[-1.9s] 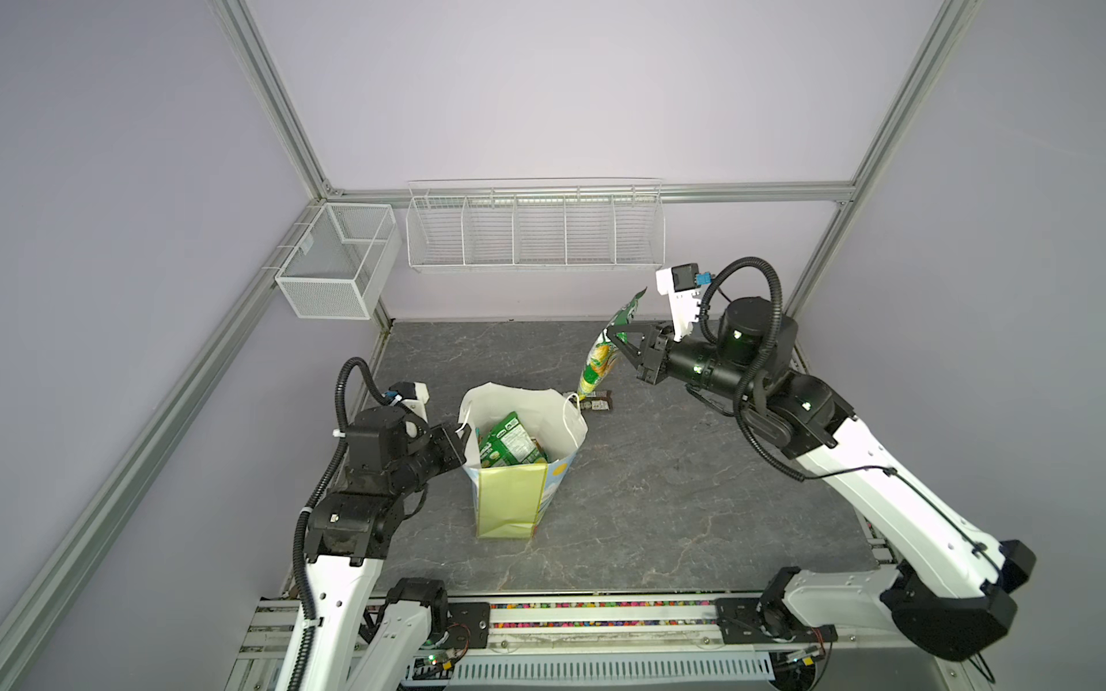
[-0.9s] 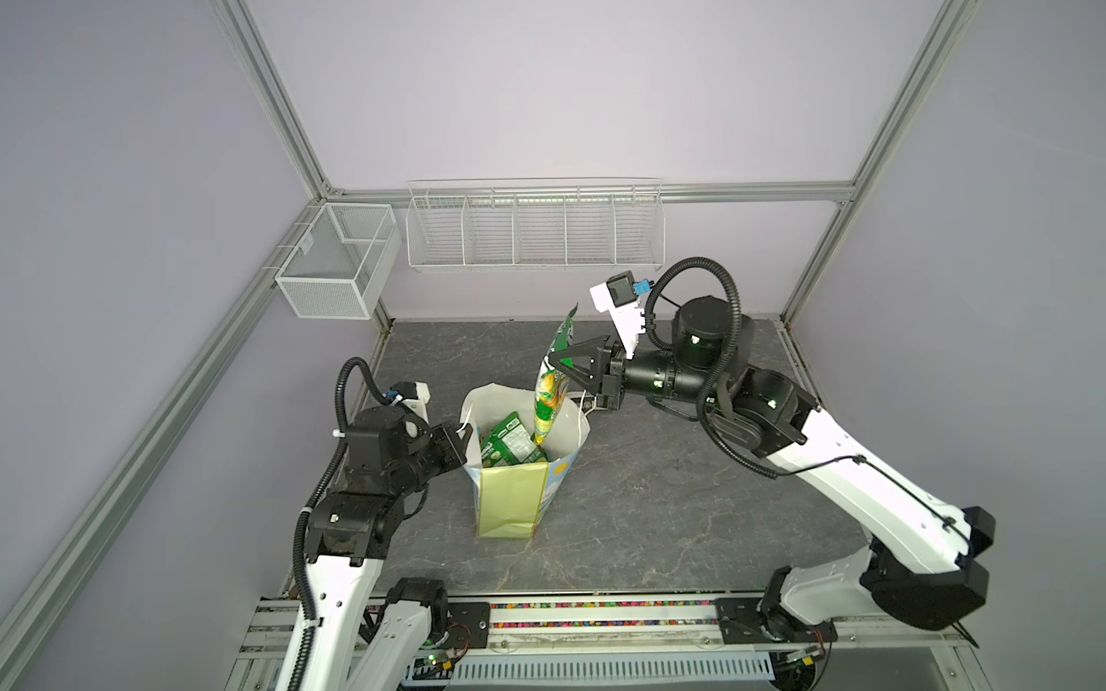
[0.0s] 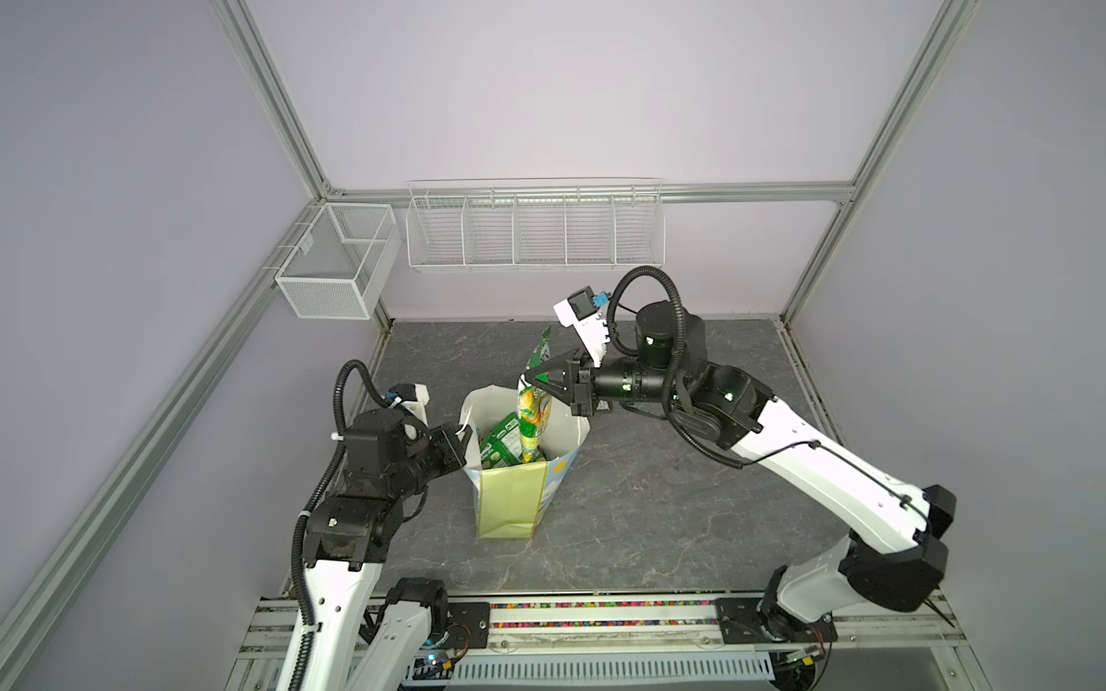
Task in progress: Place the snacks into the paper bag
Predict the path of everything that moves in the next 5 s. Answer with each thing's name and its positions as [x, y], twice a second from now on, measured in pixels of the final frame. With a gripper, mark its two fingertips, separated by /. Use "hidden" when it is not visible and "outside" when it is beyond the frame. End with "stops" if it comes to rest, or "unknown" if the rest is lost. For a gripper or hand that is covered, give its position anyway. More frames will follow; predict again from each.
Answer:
green and yellow candy pouch: [532, 399] [527, 404] [529, 409] [530, 413] [532, 418] [536, 418] [536, 442] stops
right gripper: [525, 373]/[529, 380] [522, 382]/[525, 389] [522, 387]/[525, 394] [524, 386]/[528, 393] [529, 389]/[532, 396] [530, 386]/[537, 389] [527, 395]/[549, 385] [549, 388]/[570, 403] [577, 373]/[594, 394] stops

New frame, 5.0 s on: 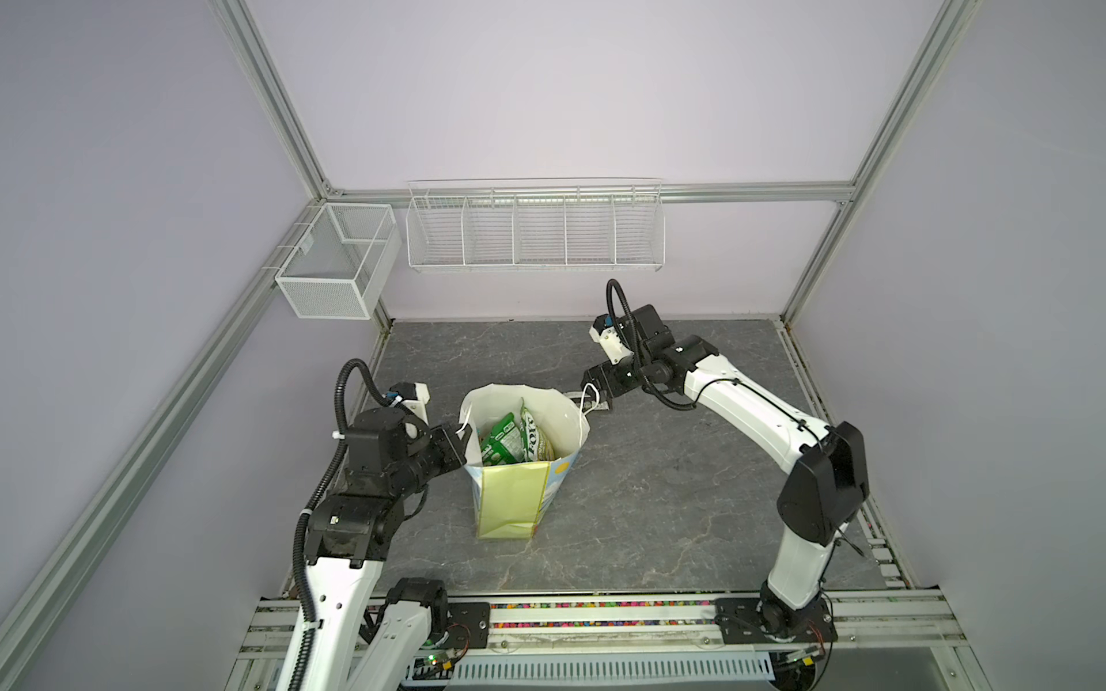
small brown snack packet: [589, 401] [589, 401] [589, 401] [590, 401] [590, 402] [591, 403] [591, 406] [589, 409] [588, 406] [578, 391] [573, 370]
right gripper: [582, 380]/[598, 397] [575, 392]/[597, 403] [575, 396]/[597, 405] [577, 401]/[598, 408] [580, 405]/[597, 409] [583, 410]/[596, 410] [586, 412]/[595, 412] [588, 414]/[594, 414] [586, 411]/[593, 411] [582, 398]/[589, 399] [579, 378]/[585, 381]

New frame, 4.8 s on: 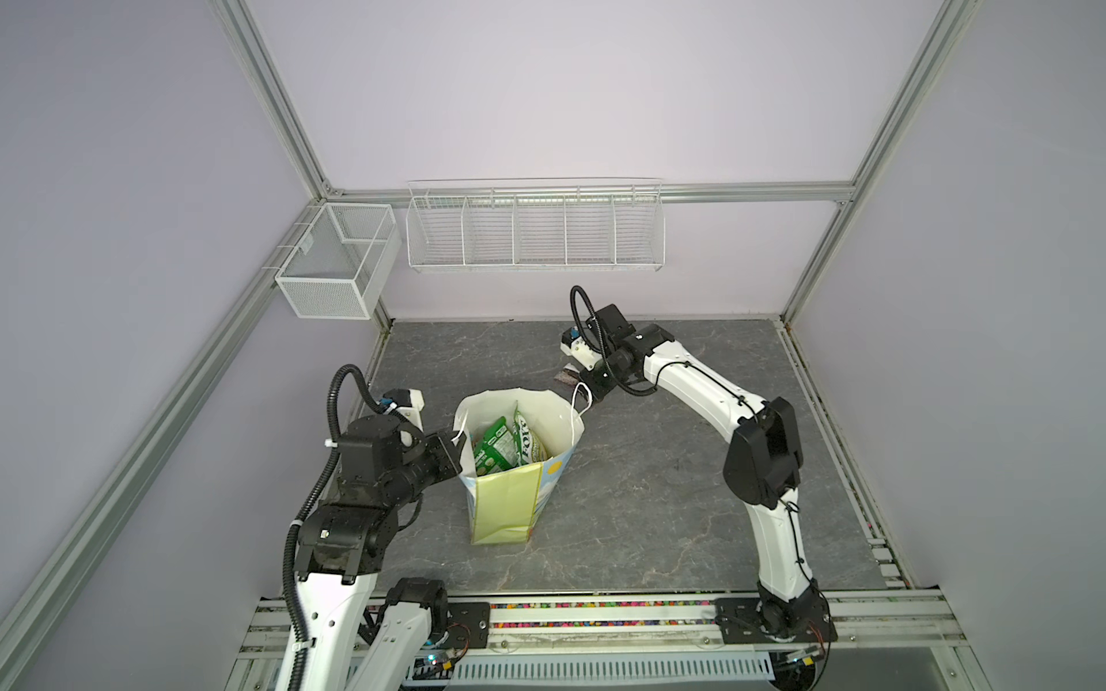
small brown snack packet: [574, 378] [571, 357] [567, 344] [544, 365] [531, 383] [525, 412] [541, 438] [551, 444] [551, 442] [553, 440] [563, 432]
right gripper: [581, 387]/[588, 389] [576, 365]/[582, 369] [570, 352]/[575, 358] [546, 370]/[551, 377] [534, 389]/[539, 395] [522, 404]/[533, 401] [520, 412]/[542, 403] [535, 405]/[560, 410] [552, 409]/[574, 416] [563, 410]/[577, 413] [574, 397]/[580, 402]

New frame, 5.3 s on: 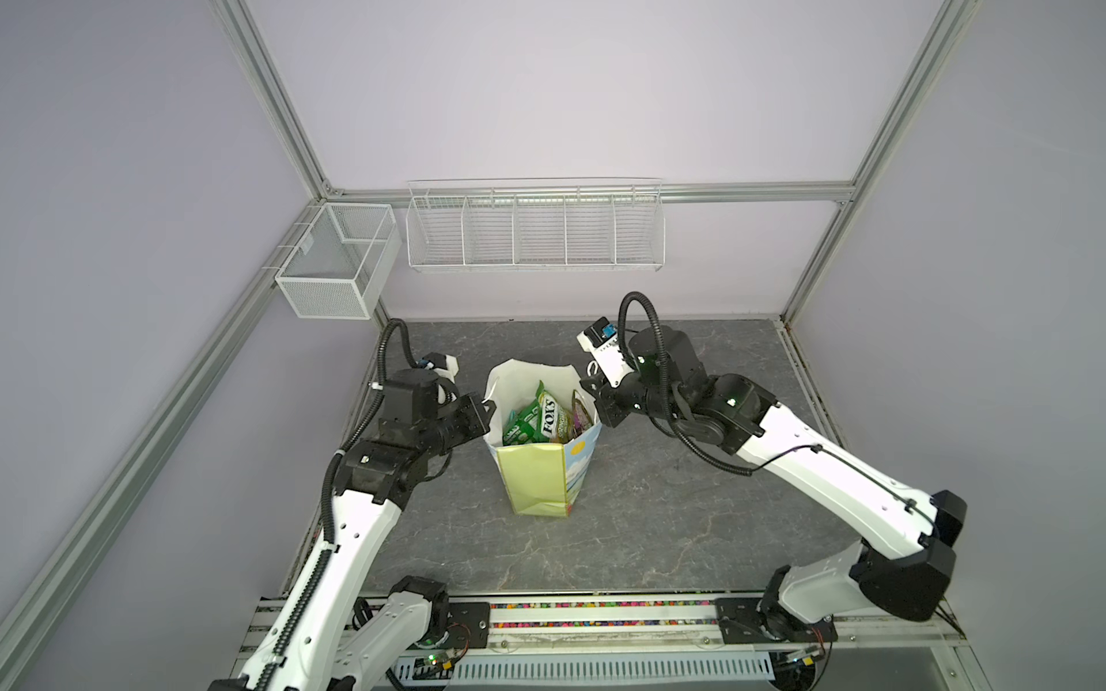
yellow-green paper bag: [543, 434] [586, 397] [603, 397] [607, 397] stops
green and yellow candy pouch: [550, 423] [591, 387] [601, 384] [605, 385] stops
small brown snack packet: [579, 420] [619, 384] [627, 385] stops
green snack packet with white label: [527, 428] [572, 396] [586, 389] stops
left gripper: [491, 403]/[494, 408] [543, 365]/[546, 370] [560, 363]/[563, 368] [557, 352]/[565, 368] [553, 341]/[567, 368] [563, 337]/[575, 358] [557, 335]/[569, 350] [509, 348]/[524, 355] [452, 386]/[475, 384] [415, 418]/[461, 416] [398, 445]/[459, 428]
right gripper: [581, 382]/[586, 387] [622, 347]/[627, 352] [641, 349]/[646, 354] [629, 346]/[640, 358] [618, 344]/[635, 364] [625, 341]/[643, 365] [642, 340]/[659, 367] [681, 356]/[694, 386] [720, 400]/[738, 422] [728, 437]/[766, 439] [729, 449]/[784, 451]

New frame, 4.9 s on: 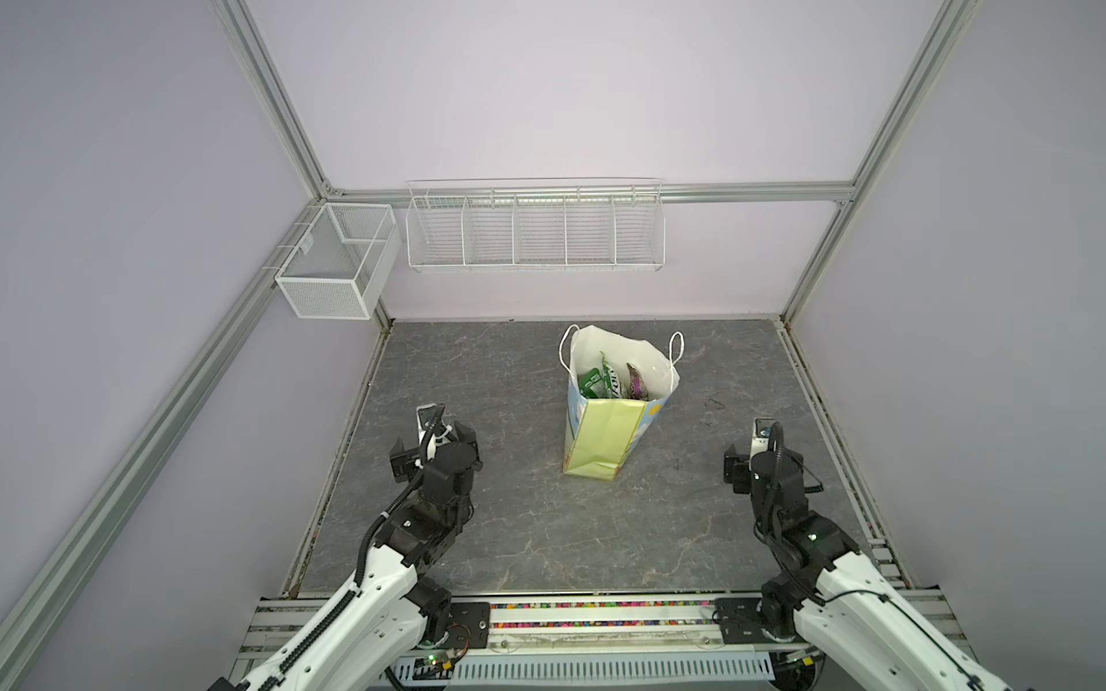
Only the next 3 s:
left gripper: [399, 442]/[458, 425] [394, 458]/[468, 445] [390, 461]/[463, 442] [384, 457]/[451, 434] [387, 450]/[447, 426] [403, 438]/[455, 420] [417, 413]/[459, 406]
right gripper: [729, 447]/[783, 449] [727, 455]/[793, 460] [734, 447]/[798, 456] [742, 434]/[804, 449] [740, 425]/[799, 440] [725, 420]/[777, 424] [724, 411]/[771, 411]

